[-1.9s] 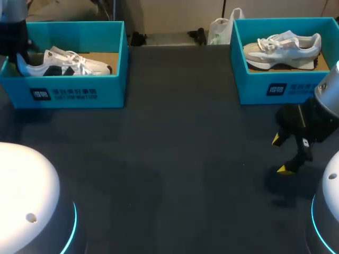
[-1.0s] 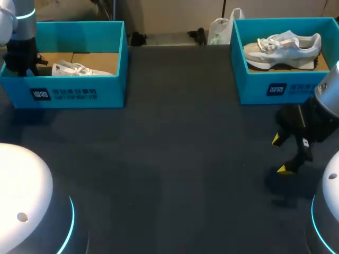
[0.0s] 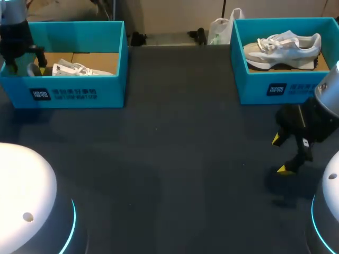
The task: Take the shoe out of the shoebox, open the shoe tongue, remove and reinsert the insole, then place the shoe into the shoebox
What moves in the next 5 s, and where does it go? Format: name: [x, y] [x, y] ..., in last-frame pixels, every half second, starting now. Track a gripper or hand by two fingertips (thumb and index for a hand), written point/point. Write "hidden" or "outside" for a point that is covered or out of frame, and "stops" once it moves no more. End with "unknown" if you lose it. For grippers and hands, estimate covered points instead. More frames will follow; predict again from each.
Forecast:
robot's left gripper: [42, 73]/[17, 72] [29, 62]/[2, 61] [17, 57]/outside stops
robot's right gripper: [281, 172]/[276, 147] [281, 172]/[276, 147] [281, 172]/[276, 147] [283, 168]/[280, 143] [294, 121]/[305, 103] [291, 106]/[306, 90] [300, 64]/[325, 58] [307, 48]/[335, 43] [308, 37]/[335, 32] [312, 30]/[338, 24] [308, 28]/[334, 23]

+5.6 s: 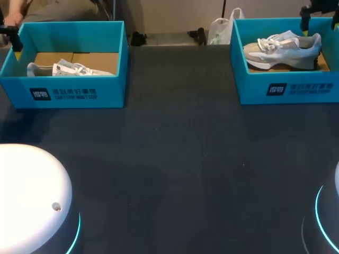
white and beige sneaker: [284, 51] [284, 51] [284, 51] [284, 51] [284, 51] [284, 52] [285, 52] [286, 45] [289, 31] [286, 22] [278, 16]
robot's right gripper: [307, 36]/[331, 30] [306, 42]/[330, 36] [308, 45]/[327, 41] [309, 48]/[326, 45] [307, 53]/[323, 51] [308, 56]/[322, 55] [314, 56]/[318, 56] [318, 50]/[322, 49] [323, 34]/[328, 34] [330, 20]/[335, 20] [327, 13]/[332, 12]

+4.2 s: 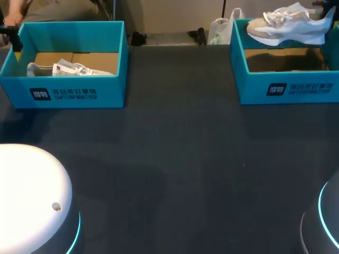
white and beige sneaker: [291, 25] [283, 19] [274, 13] [255, 28] [241, 46] [234, 70] [221, 91] [206, 111] [190, 137] [181, 149] [172, 161]
robot's right gripper: [327, 29]/[331, 28] [330, 18]/[335, 17] [318, 14]/[323, 13] [292, 34]/[298, 33] [292, 38]/[298, 37] [283, 66]/[289, 65] [276, 85]/[282, 85] [256, 113]/[261, 113] [239, 136]/[245, 135] [230, 151]/[235, 150] [219, 160]/[225, 159]

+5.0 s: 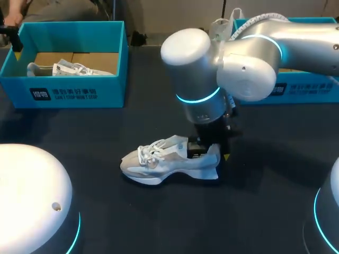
white and beige sneaker: [172, 161] [173, 164] [174, 166] stops
robot's right gripper: [219, 160]/[225, 159] [221, 163]/[226, 163] [222, 168]/[227, 167] [218, 170]/[229, 170] [207, 159]/[237, 159] [223, 150]/[253, 149] [242, 148]/[269, 142] [252, 154]/[268, 144] [260, 160]/[257, 147] [276, 169]/[267, 152] [273, 175]/[268, 156]

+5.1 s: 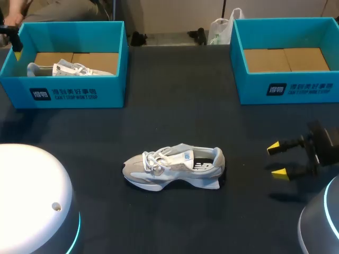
robot's right gripper: [272, 175]/[268, 154] [271, 181]/[269, 157] [255, 182]/[254, 157] [247, 187]/[247, 162] [236, 184]/[236, 160] [231, 182]/[230, 159] [226, 181]/[226, 159] [222, 181]/[221, 158] [219, 182]/[218, 159] [215, 181]/[214, 158] [211, 183]/[210, 160]

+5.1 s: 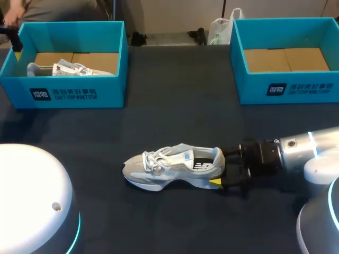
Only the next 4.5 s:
human hand: [19, 20]/[11, 25] [19, 17]/[9, 22] [19, 22]/[13, 27] [20, 23]/[13, 27] [20, 23]/[13, 27] [21, 22]/[14, 27] outside outside [13, 35]/[6, 38] outside
robot's left gripper: [17, 59]/outside [17, 59]/outside [17, 59]/outside [17, 59]/outside [17, 59]/outside [31, 62]/[0, 68] [39, 67]/[11, 80] [58, 82]/[41, 101] [71, 97]/[72, 118] [81, 108]/[99, 126]
robot's right gripper: [210, 183]/[210, 160] [208, 182]/[207, 159] [205, 183]/[205, 160] [202, 182]/[202, 161] stops

